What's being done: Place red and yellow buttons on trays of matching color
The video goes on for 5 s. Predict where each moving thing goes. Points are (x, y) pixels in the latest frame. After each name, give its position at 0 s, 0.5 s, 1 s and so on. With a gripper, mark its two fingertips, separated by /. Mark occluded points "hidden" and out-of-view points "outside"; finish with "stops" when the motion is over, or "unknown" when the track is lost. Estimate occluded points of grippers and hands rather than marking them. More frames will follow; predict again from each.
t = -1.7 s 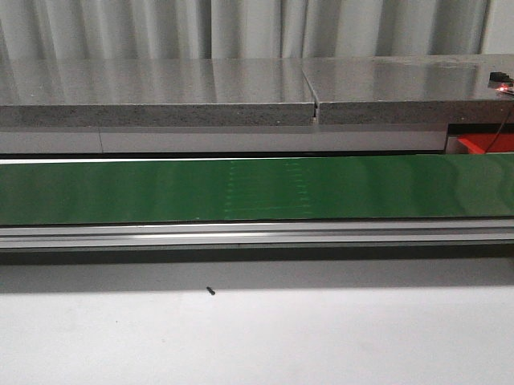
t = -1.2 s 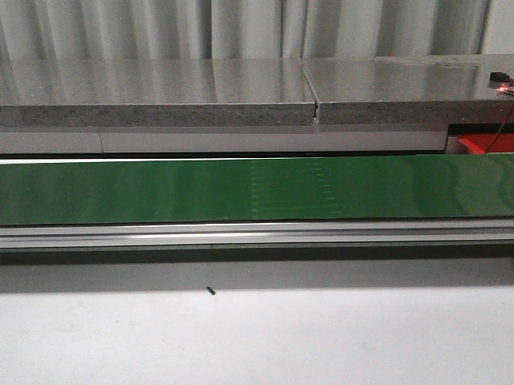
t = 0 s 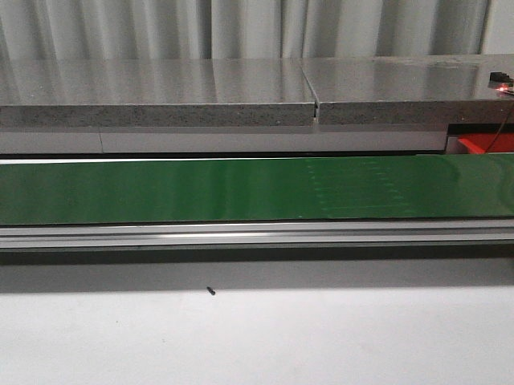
red mushroom push button: hidden hidden hidden hidden hidden hidden (1, 189) (7, 172) (28, 167) (52, 166) (76, 165)

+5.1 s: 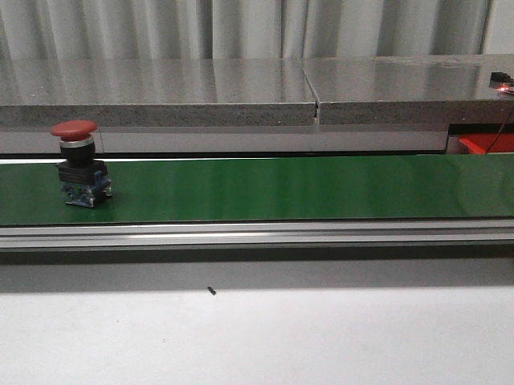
red mushroom push button: (81, 164) (111, 164) (140, 163) (170, 163) (201, 162) (229, 161) (257, 161) (286, 161) (315, 160) (344, 159) (373, 159)
red mushroom push button: hidden hidden hidden hidden hidden hidden hidden (2, 181) (17, 176) (35, 169) (54, 162)

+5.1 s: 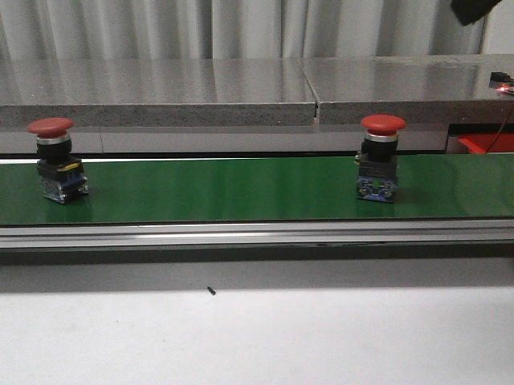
red mushroom push button: (379, 159) (409, 158) (431, 152) (456, 115) hidden hidden hidden hidden hidden hidden hidden
red mushroom push button: (58, 160) (86, 160) (115, 160) (142, 159) (169, 159) (197, 158) (224, 157) (252, 157) (279, 157) (307, 156) (335, 156)
robot's right gripper: (477, 2)/outside (403, 107)/(450, 99) (420, 141)/(451, 136) (475, 88)/(507, 86) outside outside outside outside outside (502, 71)/outside (422, 102)/(458, 97)

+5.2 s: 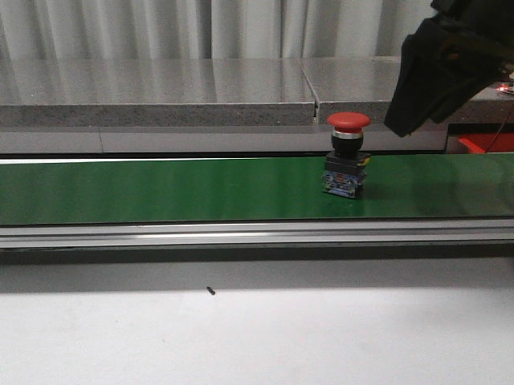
red mushroom push button: (346, 156) (371, 154) (399, 136) hidden hidden hidden hidden hidden hidden hidden hidden
robot's right gripper: (402, 118)/(433, 113) (360, 138)/(387, 134) (371, 126)/(390, 124) (507, 69)/outside outside outside outside outside outside outside outside

